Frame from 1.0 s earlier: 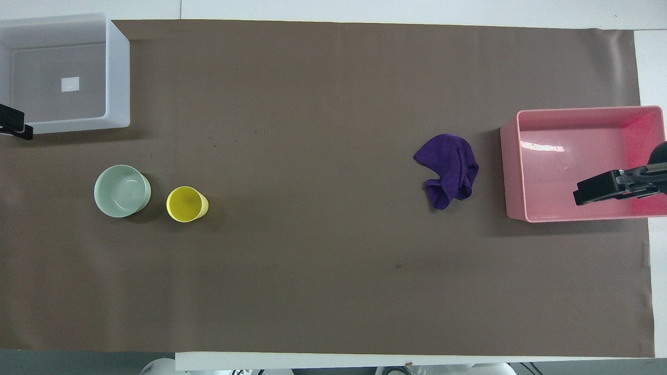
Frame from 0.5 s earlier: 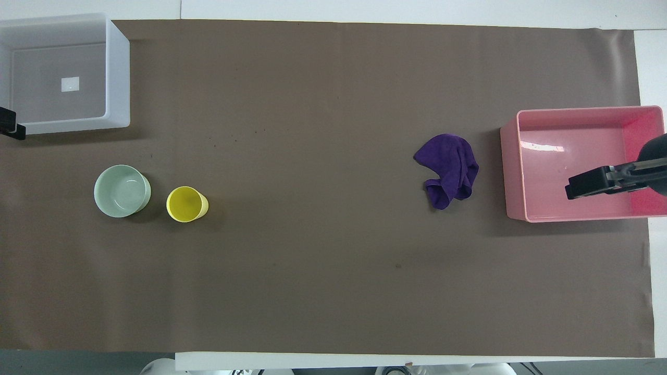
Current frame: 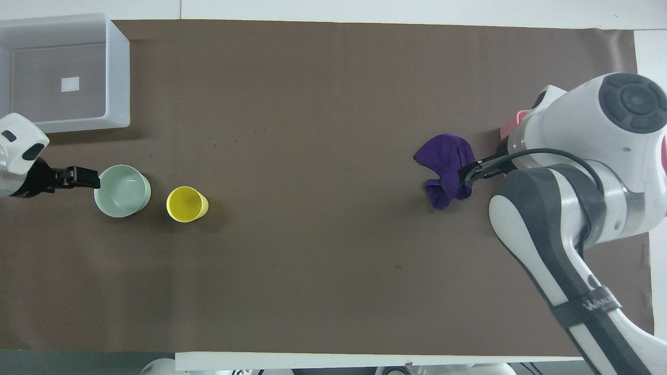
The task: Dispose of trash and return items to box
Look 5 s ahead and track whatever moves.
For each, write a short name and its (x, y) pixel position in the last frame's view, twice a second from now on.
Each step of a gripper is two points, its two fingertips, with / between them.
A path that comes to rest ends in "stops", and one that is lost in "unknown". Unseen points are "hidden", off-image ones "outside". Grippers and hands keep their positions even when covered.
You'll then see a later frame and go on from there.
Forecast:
pale green bowl: (122, 191) (122, 191) (132, 204) (103, 203) (38, 122) (40, 76) (60, 71) stops
purple cloth: (448, 170) (448, 170) (448, 170) (456, 163) (522, 164) (584, 174) (578, 178) (566, 177) stops
robot's left gripper: (95, 181)/(52, 186) (123, 206)/(89, 211) (112, 210)/(108, 210) (86, 213)/(85, 213) outside (16, 82)/(15, 83) (37, 76)/(30, 79) (33, 62)/outside (108, 159)/(62, 168) (167, 196)/(125, 202) (182, 198)/(160, 203)
robot's right gripper: (509, 165)/(468, 177) (476, 161)/(444, 170) (460, 165)/(450, 168) (464, 160)/(461, 161) (535, 159)/(530, 160) (619, 174)/(614, 175) (591, 176)/(587, 176) (580, 174)/(575, 175) (604, 162)/(569, 167) (611, 148)/(567, 156) (636, 166)/(586, 175)

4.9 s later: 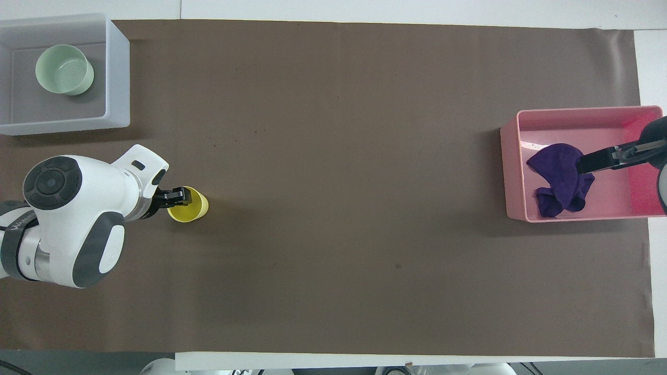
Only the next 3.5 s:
yellow cup: (187, 204) (164, 185) (91, 135) (35, 79) (47, 68) stops
robot's left gripper: (184, 199)/(153, 205) (171, 197)/(169, 197) (71, 143)/(69, 144) outside (29, 74)/(28, 75) (41, 71)/(11, 84) (61, 150)/(11, 163) (44, 160)/outside
robot's right gripper: (629, 160)/(580, 168) (659, 187)/(604, 198) (666, 189)/(611, 200) (654, 180)/(598, 190) (649, 179)/(592, 190) stops

